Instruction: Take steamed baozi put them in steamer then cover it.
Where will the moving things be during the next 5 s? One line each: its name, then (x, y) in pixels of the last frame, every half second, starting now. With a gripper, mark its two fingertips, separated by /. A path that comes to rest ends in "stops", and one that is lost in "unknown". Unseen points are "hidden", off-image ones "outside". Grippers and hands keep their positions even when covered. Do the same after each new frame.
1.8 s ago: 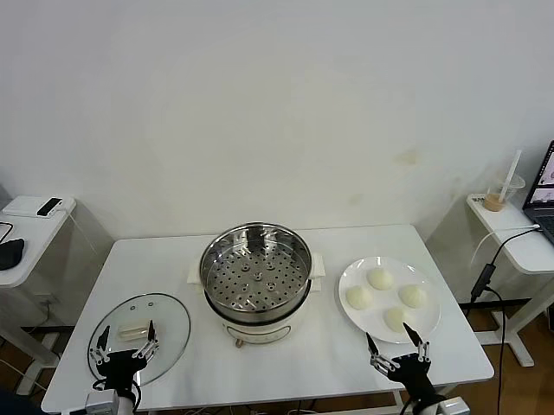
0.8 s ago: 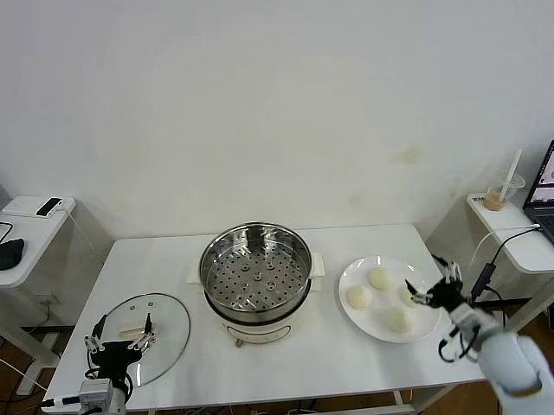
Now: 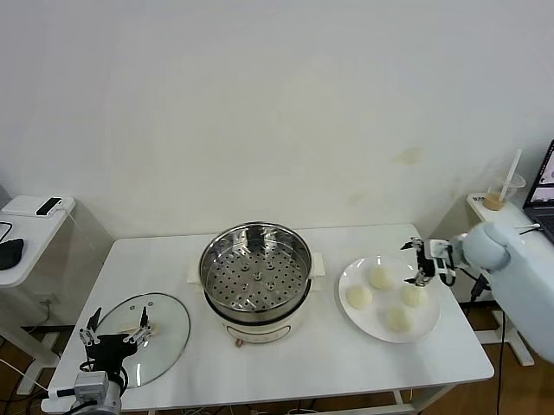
white baozi: (380, 278) (380, 278) (380, 278) (382, 275) (383, 271) (365, 230) (306, 221) (261, 231) (257, 244) (252, 248) (250, 250)
robot's left gripper: (99, 309)/(143, 308) (90, 308)/(134, 306) (79, 307)/(124, 304) (74, 306)/(119, 302) (73, 308)/(119, 304) (80, 312)/(125, 309) (77, 312)/(122, 309) (68, 311)/(114, 307) (59, 314)/(107, 309) (58, 311)/(105, 306) (59, 308)/(107, 303)
robot's right gripper: (399, 254)/(403, 283) (389, 261)/(397, 289) (383, 266)/(390, 292) (381, 272)/(386, 291) (384, 263)/(389, 281) (358, 211)/(364, 231) (288, 198)/(299, 218) (255, 226)/(271, 241) (249, 241)/(268, 251) (244, 244)/(266, 253) (238, 223)/(265, 239)

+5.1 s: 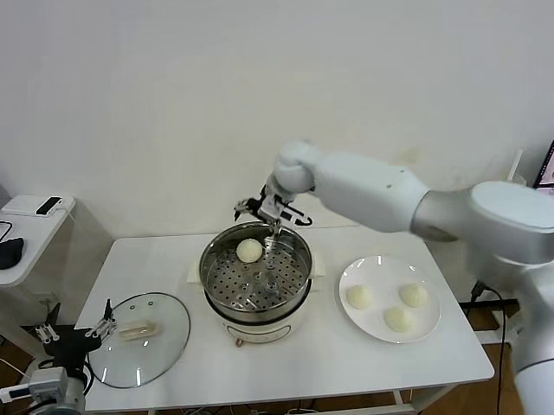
white baozi: (358, 297) (358, 297) (358, 297) (358, 297) (358, 297) (360, 296) (363, 283) (358, 241) (311, 228) (260, 251) (237, 268)
robot's left gripper: (59, 306)/(107, 301) (65, 296)/(112, 292) (65, 295)/(112, 293) (64, 297)/(110, 295) (59, 300)/(106, 297) (59, 300)/(105, 297) (60, 298)/(107, 295) (61, 295)/(108, 292) (59, 292)/(106, 289) (52, 292)/(99, 289) (50, 293)/(98, 290)
robot's right gripper: (242, 214)/(268, 234) (318, 210)/(331, 241) (370, 259)/(379, 291) (375, 280)/(382, 310) (364, 284)/(371, 313) (363, 288)/(368, 309) (371, 275)/(376, 296) (365, 227)/(369, 250) (312, 210)/(316, 235) (258, 240)/(263, 263) (232, 257)/(236, 281)

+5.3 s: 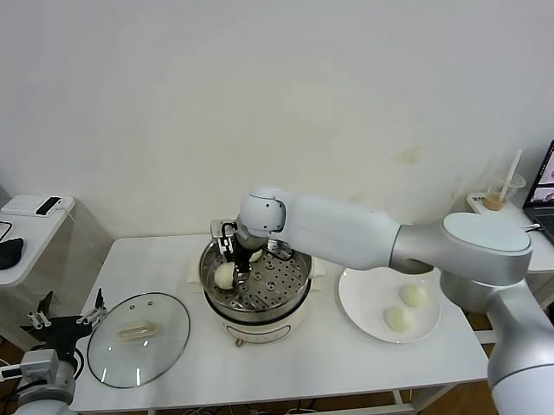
white baozi: (398, 319) (398, 319) (398, 319) (398, 319) (398, 319) (398, 319) (398, 319) (398, 313) (398, 297) (397, 282) (346, 248)
robot's left gripper: (50, 293)/(98, 290) (53, 292)/(101, 289) (58, 291)/(105, 288) (67, 290)/(112, 288) (73, 291)/(118, 290) (72, 292)/(116, 292) (66, 292)/(111, 291) (66, 294)/(111, 292) (67, 293)/(111, 292) (69, 291)/(113, 291) (71, 290)/(115, 290)
robot's right gripper: (231, 262)/(234, 285) (232, 253)/(237, 284) (272, 227)/(283, 258) (353, 235)/(366, 267) (400, 277)/(414, 309) (407, 298)/(420, 329) (395, 301)/(406, 331) (395, 306)/(405, 333) (398, 305)/(405, 325) (396, 274)/(402, 294) (352, 213)/(359, 234)

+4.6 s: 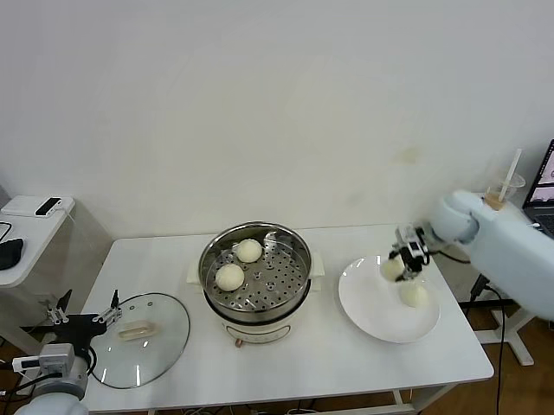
white baozi: (393, 269) (335, 243) (285, 244) (260, 279) (261, 295) (259, 298) stops
robot's left gripper: (69, 291)/(114, 290) (69, 290)/(114, 290) (62, 293)/(108, 292) (54, 295)/(101, 294) (53, 296)/(100, 294) (53, 295)/(100, 293) (56, 292)/(103, 291) (63, 287)/(109, 287) (73, 285)/(117, 286) (79, 288)/(122, 289) (77, 289)/(120, 290)
robot's right gripper: (391, 261)/(397, 282) (337, 209)/(345, 230) (276, 236)/(288, 255) (253, 272)/(270, 288) (254, 290)/(274, 303) (248, 291)/(276, 308) (251, 260)/(278, 283) (298, 221)/(314, 251) (384, 239)/(394, 269) (414, 271)/(424, 300) (415, 281)/(424, 309)

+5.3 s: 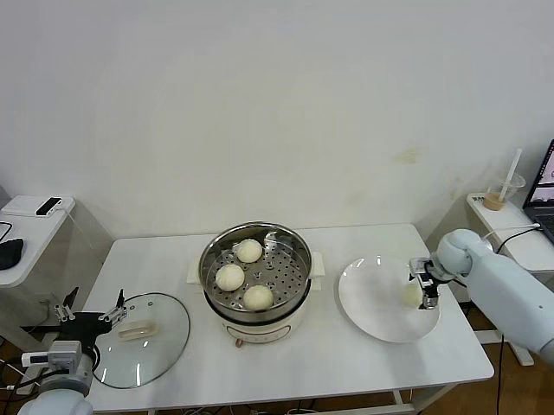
white baozi: (414, 295) (414, 294) (415, 284) (374, 237) (320, 231) (270, 253) (275, 267) stops
robot's right gripper: (414, 282)/(421, 309) (413, 284)/(419, 308) (415, 278)/(419, 298) (383, 226)/(388, 248) (309, 206)/(313, 231) (272, 239)/(275, 263) (277, 256)/(279, 279) (280, 255)/(282, 278) (280, 244)/(281, 275) (274, 212)/(265, 244) (315, 182)/(287, 205)

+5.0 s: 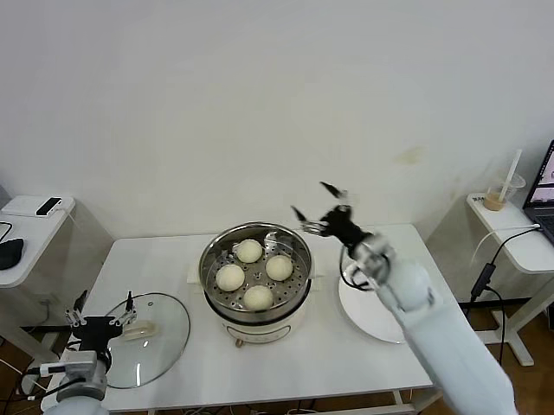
round glass lid: (139, 340) (139, 340) (139, 340) (139, 340) (139, 339) (137, 335) (137, 331) (135, 329) (118, 317) (128, 295) (145, 271)
robot's left gripper: (83, 291)/(126, 290) (89, 288)/(123, 303) (125, 305)/(132, 328) (131, 316)/(131, 339) (130, 307)/(130, 329) (129, 300)/(130, 320) (132, 305)/(133, 312) (131, 304)/(132, 306) (118, 292)/(119, 294) (90, 268)/(91, 270) (109, 237)/(110, 239)
robot's right gripper: (315, 182)/(287, 205) (433, 236)/(396, 242) (491, 287)/(449, 286) (502, 309)/(459, 306) (498, 318)/(455, 315) (497, 320)/(454, 317) (490, 322)/(448, 319) (489, 320)/(447, 319) (481, 318)/(440, 318) (476, 315)/(435, 317) (465, 316)/(425, 320)

